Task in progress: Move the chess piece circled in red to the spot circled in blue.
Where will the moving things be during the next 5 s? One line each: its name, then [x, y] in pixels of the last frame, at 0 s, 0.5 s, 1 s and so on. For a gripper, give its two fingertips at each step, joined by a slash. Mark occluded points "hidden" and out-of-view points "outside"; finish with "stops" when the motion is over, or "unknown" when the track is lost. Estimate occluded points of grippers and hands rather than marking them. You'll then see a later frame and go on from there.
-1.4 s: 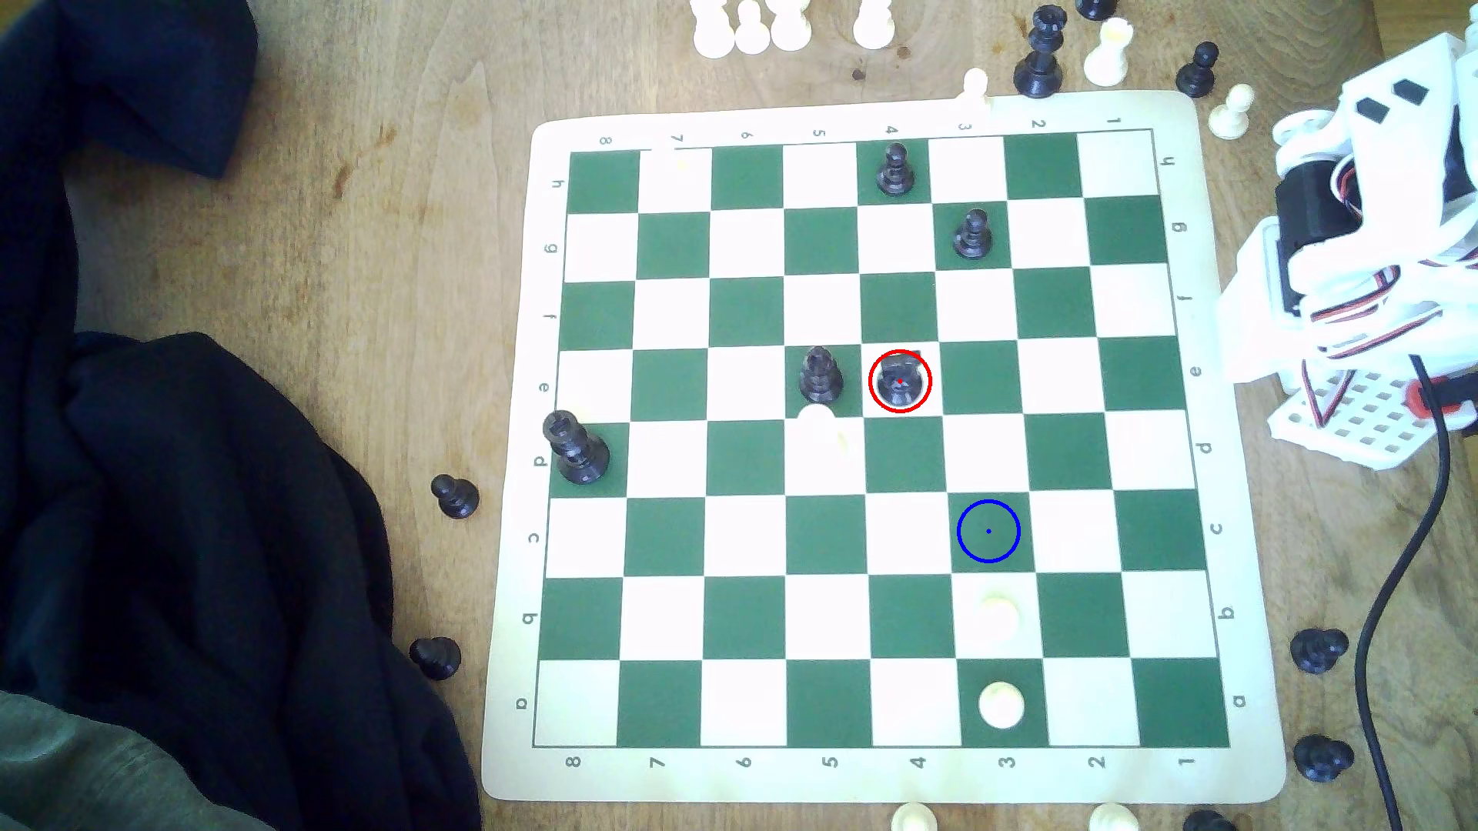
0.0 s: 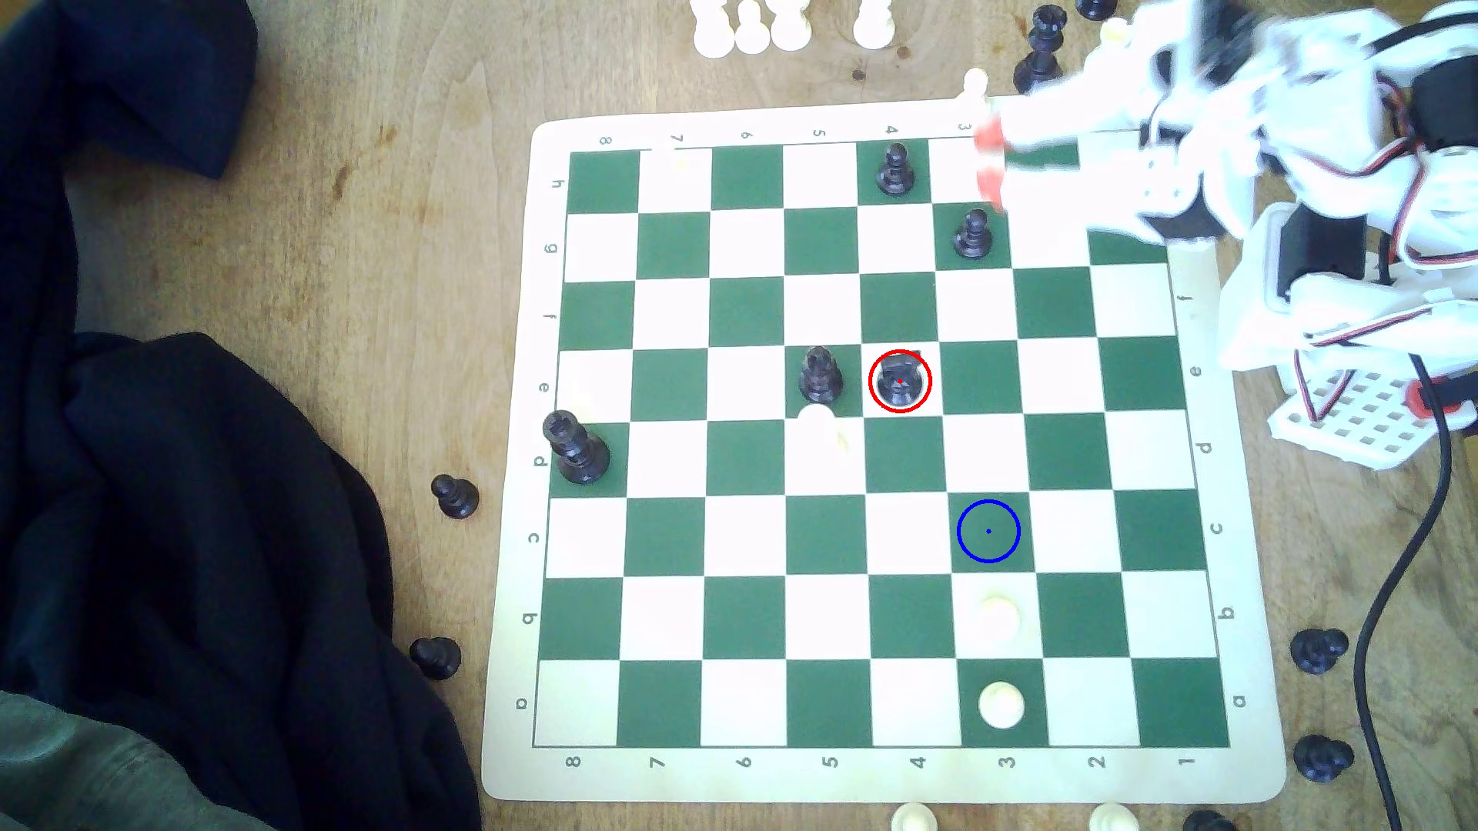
black chess piece: [898, 379] [898, 379] [898, 379] [898, 379] [898, 379] [898, 379] [917, 410] [949, 464] [980, 517] [988, 536] [982, 533]
gripper: [972, 208]/[971, 192] [973, 338]/[964, 316] [951, 366]/[939, 334] [916, 379]/[906, 347] [892, 392]/[883, 362] [886, 407]/[884, 401] [885, 380]/[883, 374] [953, 487]/[950, 480] [1008, 568]/[1003, 562] [994, 556]/[990, 550] [991, 559]/[982, 547]

